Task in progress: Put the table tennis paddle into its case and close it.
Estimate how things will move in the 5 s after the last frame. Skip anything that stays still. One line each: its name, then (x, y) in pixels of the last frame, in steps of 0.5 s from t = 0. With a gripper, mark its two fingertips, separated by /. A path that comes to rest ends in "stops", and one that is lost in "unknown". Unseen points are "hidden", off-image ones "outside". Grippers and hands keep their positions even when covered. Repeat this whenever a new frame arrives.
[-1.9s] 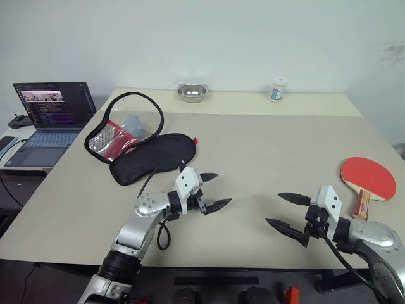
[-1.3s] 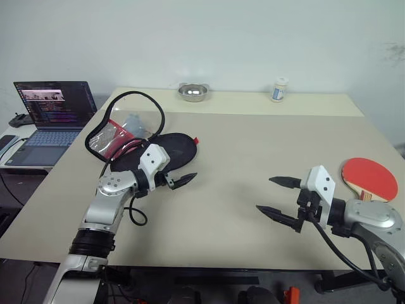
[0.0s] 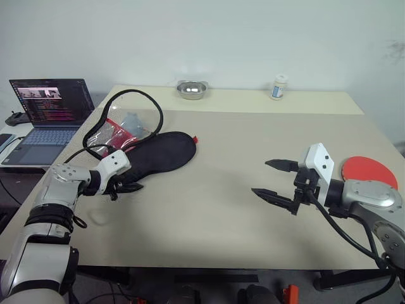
red and black paddle case: (138, 141) (155, 143) (189, 152) (208, 156) (213, 158) (218, 160) (215, 160) (210, 159) (224, 159) (245, 162) (254, 165)
red table tennis paddle: (366, 183) (366, 183) (375, 187) (375, 187) (372, 185) (369, 184) (363, 181) stops
blue plush zipper charm: (132, 127) (141, 126) (166, 130) (181, 133) (184, 134) (187, 135) (183, 135) (180, 136) (188, 135) (207, 136) (216, 137)
left gripper: (135, 170)/(144, 186) (164, 178)/(168, 182) (211, 183)/(214, 186) (224, 178)/(227, 186) (212, 168)/(215, 183) (199, 158)/(203, 181) (201, 158)/(205, 180) (203, 158)/(207, 180) (213, 158)/(217, 181) (224, 159)/(227, 182) (228, 160)/(231, 184)
right gripper: (265, 163)/(251, 189) (268, 161)/(254, 187) (287, 177)/(276, 204) (289, 179)/(276, 204) (281, 174)/(263, 193) (272, 168)/(251, 182) (253, 169)/(239, 181) (245, 173)/(241, 179) (261, 171)/(259, 175) (285, 172)/(284, 175) (294, 176)/(292, 179)

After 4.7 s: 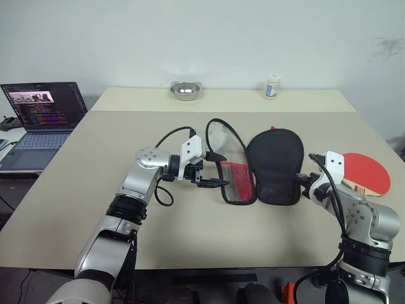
red table tennis paddle: (361, 180) (361, 180) (361, 180) (361, 180) (361, 180) (361, 181) (346, 175) (290, 158) (278, 163) stops
left gripper: (227, 159)/(230, 182) (229, 161)/(232, 185) (233, 163)/(236, 188) (241, 164)/(242, 191) (238, 166)/(239, 192) (241, 161)/(244, 187) (242, 147)/(248, 172) (239, 143)/(246, 168) (235, 146)/(241, 170) (224, 148)/(230, 168) (213, 151)/(219, 167)
right gripper: (296, 174)/(294, 177) (306, 164)/(295, 171) (335, 151)/(312, 167) (358, 165)/(338, 183) (358, 173)/(342, 190) (363, 185)/(354, 191) (347, 181)/(339, 186) (293, 168)/(286, 173) (283, 170)/(274, 178) (294, 167)/(281, 179) (304, 164)/(288, 181)

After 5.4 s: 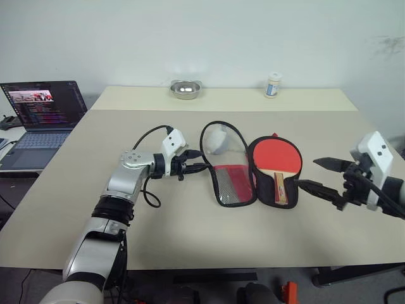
red and black paddle case: (251, 167) (254, 165) (277, 166) (280, 170) (280, 170) (277, 170) (273, 169) (254, 170) (234, 193) (246, 210) (247, 213)
red table tennis paddle: (278, 165) (278, 165) (285, 168) (280, 167) (283, 168) (279, 167) (275, 166) (255, 167) (235, 186) (244, 200) (246, 203)
blue plush zipper charm: (216, 139) (217, 139) (225, 139) (222, 139) (225, 139) (221, 140) (217, 141) (211, 141) (211, 142) (209, 158) (211, 159)
left gripper: (204, 153)/(210, 165) (190, 159)/(191, 161) (253, 155)/(254, 157) (282, 154)/(283, 156) (240, 156)/(240, 159) (235, 161)/(235, 164) (227, 166)/(227, 169) (206, 191)/(206, 194) (208, 205)/(207, 207) (206, 208)/(206, 211) (206, 209)/(206, 212)
right gripper: (313, 161)/(294, 182) (311, 168)/(296, 194) (319, 182)/(308, 210) (330, 175)/(314, 196) (321, 166)/(293, 179) (304, 170)/(287, 179) (286, 177)/(281, 181) (256, 179)/(254, 182) (238, 203)/(236, 206) (256, 220)/(253, 224) (259, 224)/(256, 227)

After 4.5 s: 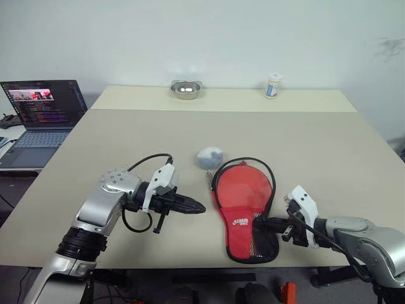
red and black paddle case: (246, 210) (247, 213) (247, 214) (247, 214) (249, 214) (250, 214) (251, 215) (251, 215) (252, 215) stops
red table tennis paddle: (244, 200) (246, 203) (246, 203) (246, 203) (248, 203) (249, 203) (249, 203) (249, 203) (251, 205) stops
blue plush zipper charm: (209, 158) (211, 159) (211, 159) (211, 159) (213, 158) (213, 158) (214, 158) (214, 158) (221, 156) (246, 159) (277, 164)
left gripper: (206, 208)/(206, 211) (206, 209)/(206, 212) (209, 208)/(209, 210) (208, 198)/(208, 201) (202, 159)/(208, 171) (203, 149)/(211, 165) (209, 155)/(216, 170) (211, 160)/(215, 167) (219, 157)/(222, 162) (246, 160)/(247, 164) (276, 165)/(276, 170)
right gripper: (256, 220)/(253, 224) (259, 224)/(256, 227) (282, 227)/(268, 246) (252, 168)/(239, 190) (241, 186)/(227, 206) (238, 187)/(224, 207) (239, 182)/(225, 203) (243, 184)/(229, 203) (247, 188)/(233, 207) (248, 195)/(234, 214) (248, 200)/(235, 221)

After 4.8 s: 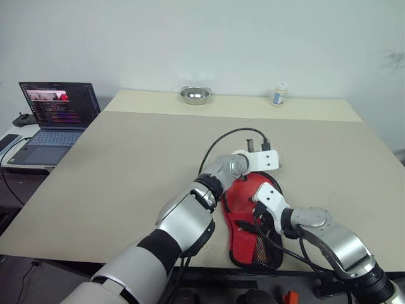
blue plush zipper charm: (269, 162) (289, 167) (295, 170) (295, 182) (295, 174) (297, 167) (297, 166) (297, 166) (298, 166) (300, 169) (309, 179)
left gripper: (269, 163)/(269, 168) (286, 168)/(285, 173) (292, 169)/(291, 174) (294, 181)/(292, 186) (298, 169)/(298, 186) (267, 138)/(277, 159) (257, 162)/(263, 185) (256, 185)/(259, 211) (257, 187)/(261, 212) stops
right gripper: (248, 200)/(235, 221) (248, 200)/(235, 222) (247, 200)/(233, 221) (245, 200)/(231, 221) (243, 198)/(230, 220) (252, 199)/(239, 224) (285, 182)/(270, 207) (306, 165)/(293, 187) (301, 161)/(295, 175) (300, 165)/(297, 175) (308, 187)/(306, 193)

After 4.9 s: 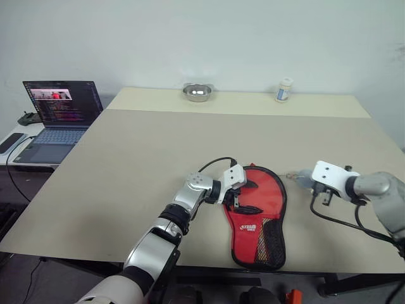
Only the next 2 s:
red and black paddle case: (256, 217) (258, 220) (261, 223) stops
red table tennis paddle: (256, 205) (258, 209) (261, 212) stops
right gripper: (308, 177)/(306, 184) (307, 226)/(305, 230) (306, 275)/(304, 276) (305, 301)/(302, 303) (302, 291)/(296, 303)

